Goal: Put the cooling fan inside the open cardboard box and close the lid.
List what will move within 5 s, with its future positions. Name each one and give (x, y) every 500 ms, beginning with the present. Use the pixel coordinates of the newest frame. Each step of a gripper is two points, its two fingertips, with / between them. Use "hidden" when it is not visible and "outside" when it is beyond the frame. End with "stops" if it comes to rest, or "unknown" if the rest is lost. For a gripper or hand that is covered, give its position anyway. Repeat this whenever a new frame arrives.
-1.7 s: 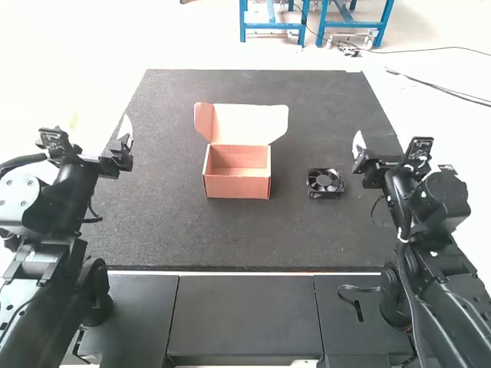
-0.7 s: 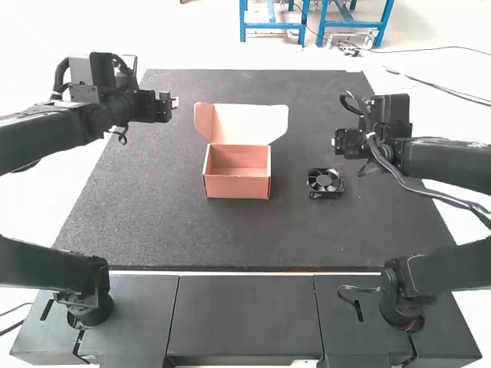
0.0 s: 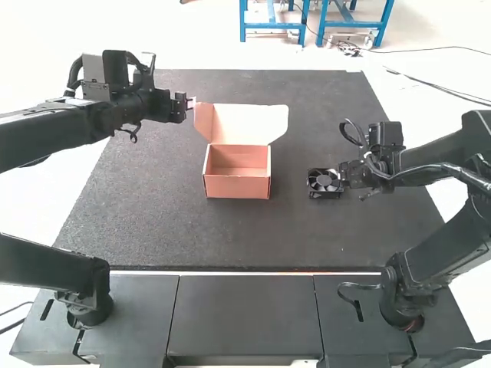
black cooling fan: (325, 183) (325, 184) (325, 185) (325, 187) (323, 186) (307, 177) (276, 167) (244, 157) (237, 152) (241, 152) (238, 160)
robot's left gripper: (161, 98)/(192, 101) (160, 100)/(191, 104) (160, 107)/(191, 111) (159, 107)/(190, 113) (152, 121)/(184, 127) (156, 123)/(188, 131) (157, 121)/(188, 130) (151, 121)/(184, 129) (150, 121)/(183, 129) (150, 126)/(183, 133) (150, 126)/(183, 133)
robot's right gripper: (343, 175)/(373, 170) (336, 184)/(365, 178) (339, 184)/(356, 180) (341, 183)/(341, 183) (341, 175)/(341, 175) (318, 158)/(318, 158) (270, 154)/(270, 154) (249, 143)/(249, 143) (251, 149)/(251, 149) (258, 145)/(258, 145) (251, 156)/(251, 156)

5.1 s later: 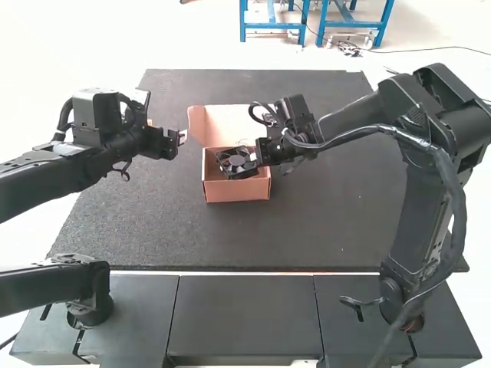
black cooling fan: (237, 163) (234, 176) stops
robot's left gripper: (150, 126)/(183, 134) (148, 129)/(180, 137) (145, 106)/(180, 113) (133, 105)/(168, 110) (124, 110)/(159, 113) (125, 113)/(160, 116) (124, 108)/(160, 111) (152, 117)/(183, 118) (164, 119)/(193, 119) (168, 115)/(192, 115) (174, 118)/(189, 117)
robot's right gripper: (252, 157)/(252, 157) (245, 160)/(256, 158) (241, 120)/(264, 115) (272, 121)/(294, 115) (271, 110)/(286, 107) (273, 110)/(280, 109) (275, 111)/(275, 111) (276, 113)/(276, 113) (275, 115)/(275, 115) stops

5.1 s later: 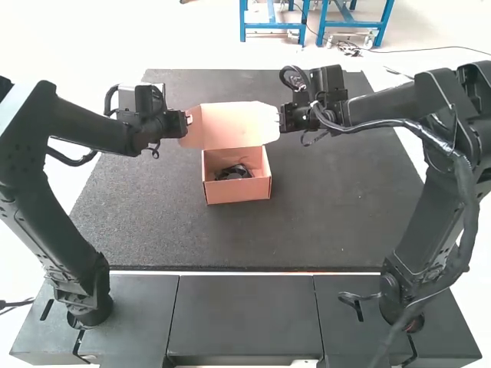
pink cardboard box: (232, 152) (232, 151) (233, 151) (233, 151) (238, 150) (240, 153) (241, 157) (242, 161) (242, 166) (243, 173) (243, 173)
robot's left gripper: (174, 120)/(189, 119) (173, 115)/(184, 113) (185, 125)/(191, 125) (192, 127)/(192, 127) (200, 126)/(200, 126) (207, 132)/(207, 132) (211, 144)/(211, 144) (219, 162)/(219, 162) (216, 171)/(216, 171) (213, 183)/(221, 186) (210, 180)/(234, 190)
robot's right gripper: (273, 118)/(273, 118) (273, 119)/(273, 119) (272, 120)/(272, 120) (272, 120)/(272, 120) (273, 119)/(273, 119) (266, 125)/(266, 125) (259, 134)/(259, 134) (263, 148)/(263, 148) (266, 161)/(266, 161) (268, 171)/(268, 171) (264, 176)/(273, 172)

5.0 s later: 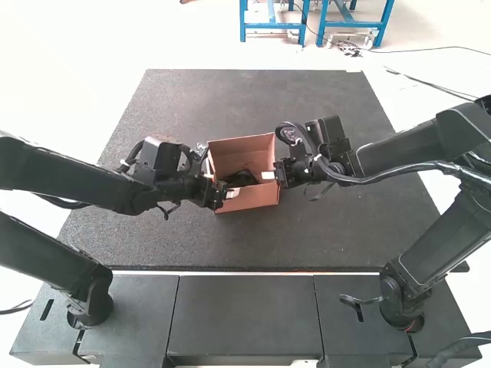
robot's left gripper: (210, 180)/(234, 190) (206, 176)/(231, 186) (195, 175)/(221, 185) (189, 86)/(219, 95) (222, 117)/(248, 125) (224, 140)/(249, 147) (231, 165)/(254, 175) (235, 181)/(258, 193) (236, 180)/(257, 192) (220, 161)/(245, 173) (139, 98)/(175, 103)
robot's right gripper: (264, 176)/(273, 172) (261, 171)/(281, 162) (284, 174)/(308, 163) (290, 168)/(315, 159) (278, 176)/(302, 170) (279, 175)/(304, 170) (280, 177)/(304, 172) (282, 180)/(306, 176) (284, 185)/(308, 182) (302, 165)/(324, 154) (369, 101)/(423, 80)

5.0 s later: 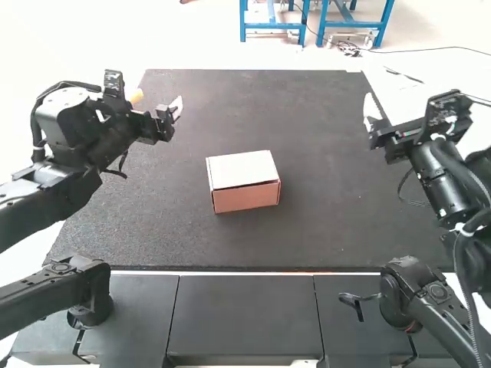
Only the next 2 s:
robot's left gripper: (139, 98)/(175, 103) (59, 108)/(108, 106) (69, 110)/(119, 117) (86, 110)/(136, 132) (106, 136)/(146, 146)
robot's right gripper: (369, 101)/(423, 80) (394, 125)/(448, 119) (372, 136)/(419, 126) (360, 136)/(404, 127) (362, 154)/(402, 152)

